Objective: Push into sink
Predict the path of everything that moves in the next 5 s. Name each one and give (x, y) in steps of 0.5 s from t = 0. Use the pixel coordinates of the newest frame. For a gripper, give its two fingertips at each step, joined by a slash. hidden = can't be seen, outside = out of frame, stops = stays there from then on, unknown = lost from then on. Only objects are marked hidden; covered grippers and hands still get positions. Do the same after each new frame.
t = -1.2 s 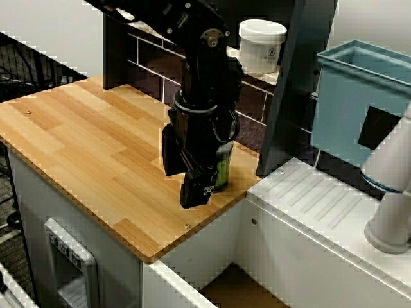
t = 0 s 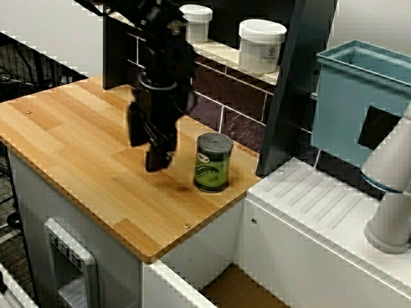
green can: (213, 163) (213, 163) (213, 163) (213, 163) (213, 163) (213, 163) (213, 163) (217, 166) (232, 178) (246, 217) (253, 269)
black robot gripper: (138, 144)/(156, 169) (120, 122)/(135, 145) (121, 101)/(136, 119) (119, 92)/(133, 110) (125, 98)/(141, 116) (131, 99)/(150, 118) (142, 110)/(164, 129) (164, 124)/(186, 144) (192, 141)/(215, 163) (208, 159)/(230, 184) (215, 176)/(236, 203)

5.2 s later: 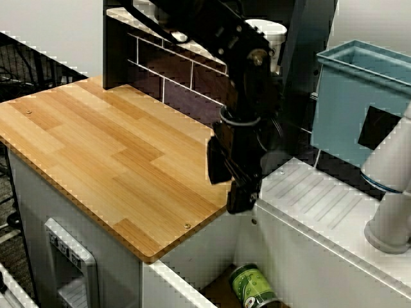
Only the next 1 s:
black robot gripper: (218, 182)/(239, 211) (214, 174)/(234, 203) (213, 172)/(233, 201)

